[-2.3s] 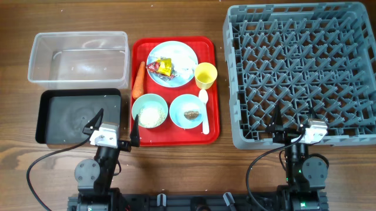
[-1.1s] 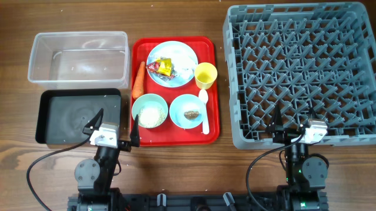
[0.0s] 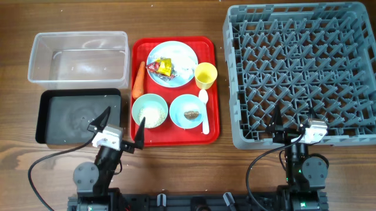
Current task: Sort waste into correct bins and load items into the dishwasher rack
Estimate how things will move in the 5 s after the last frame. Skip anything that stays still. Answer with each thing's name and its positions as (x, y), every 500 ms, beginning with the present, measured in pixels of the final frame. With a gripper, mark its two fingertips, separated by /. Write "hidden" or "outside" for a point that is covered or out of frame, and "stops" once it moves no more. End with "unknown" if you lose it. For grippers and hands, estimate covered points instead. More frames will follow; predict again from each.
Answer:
robot's left gripper: (111, 107)/(142, 117) (116, 102)/(148, 120) (112, 81)/(142, 84) (122, 79)/(146, 75) (135, 77)/(146, 77) (132, 79)/(142, 79) (135, 81)/(143, 81) (136, 83)/(143, 82) (135, 86)/(144, 85) (135, 89)/(144, 88) (135, 86)/(146, 85)

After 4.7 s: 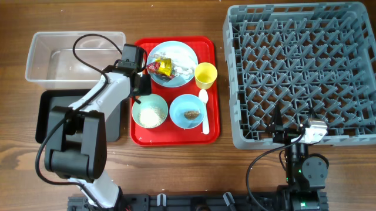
orange carrot: (139, 81) (140, 81) (140, 81) (137, 80) (134, 78) (132, 77) (95, 101) (69, 120) (80, 119) (82, 113) (85, 103)
robot's left gripper: (135, 88)/(145, 88) (136, 85)/(146, 84) (137, 85)/(145, 84) (136, 82)/(143, 81) (132, 78)/(139, 78) (125, 78)/(131, 77) (72, 103)/(77, 99) (68, 123)/(71, 117) (80, 122)/(81, 117) (81, 118)/(85, 104) (75, 102)/(75, 102)

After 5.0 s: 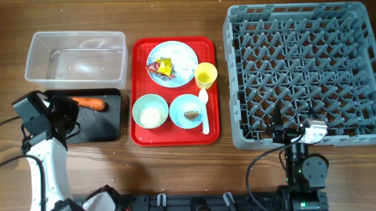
robot's left gripper: (75, 102)/(75, 102) (79, 111)/(79, 111) (84, 91)/(84, 91) (133, 84)/(133, 84) (154, 93)/(154, 93) (159, 96)/(161, 95) (161, 98)/(167, 96) (159, 99)/(175, 94) (151, 97)/(171, 89) (159, 99)/(168, 95) (159, 103)/(167, 99)

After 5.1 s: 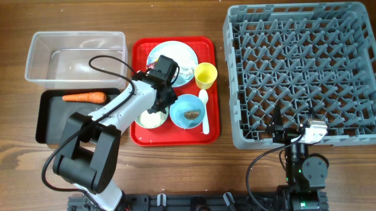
light green bowl: (150, 111) (148, 110) (146, 113) (139, 116) (132, 119) (108, 120) (78, 121) (68, 117) (64, 111) (63, 112) (62, 116)
white rice: (151, 117) (149, 116) (148, 118) (141, 121) (134, 124) (111, 125) (82, 127) (71, 123) (65, 118) (63, 119) (62, 123)
robot's left gripper: (159, 104)/(166, 100) (161, 104)/(163, 104) (161, 106)/(161, 106) (160, 106)/(160, 106) (152, 111)/(152, 111) (117, 103)/(117, 103) (89, 104)/(89, 104) (80, 97)/(80, 97) (80, 97)/(80, 96) (67, 99)/(67, 98) (67, 109)/(67, 109)

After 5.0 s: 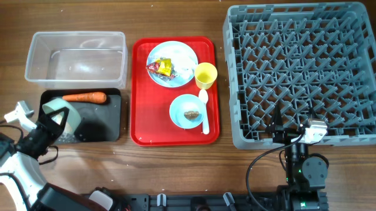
light green bowl: (62, 116) (68, 111) (69, 107) (71, 106) (71, 106) (70, 107) (71, 107) (75, 107) (79, 107) (99, 104) (123, 105)
white rice: (62, 123) (73, 130) (77, 130) (78, 129) (77, 129) stops
robot's left gripper: (67, 109)/(67, 109) (73, 108)/(73, 107) (73, 105)/(73, 105) (73, 105)/(73, 105) (74, 105)/(74, 105) (72, 104)/(72, 104) (68, 104)/(68, 104) (68, 105)/(68, 105) (78, 104)/(78, 104) (104, 92)/(104, 92) (144, 99)/(144, 99)

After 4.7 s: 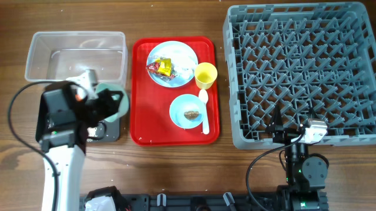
light green bowl: (110, 102) (131, 108) (148, 113) stops
robot's left gripper: (121, 93)/(121, 93) (155, 105)/(155, 105) (161, 112)/(164, 112) (155, 102)/(168, 102) (173, 83)/(187, 84) (187, 99)/(201, 103) (182, 107)/(196, 110) (182, 108)/(196, 111) stops

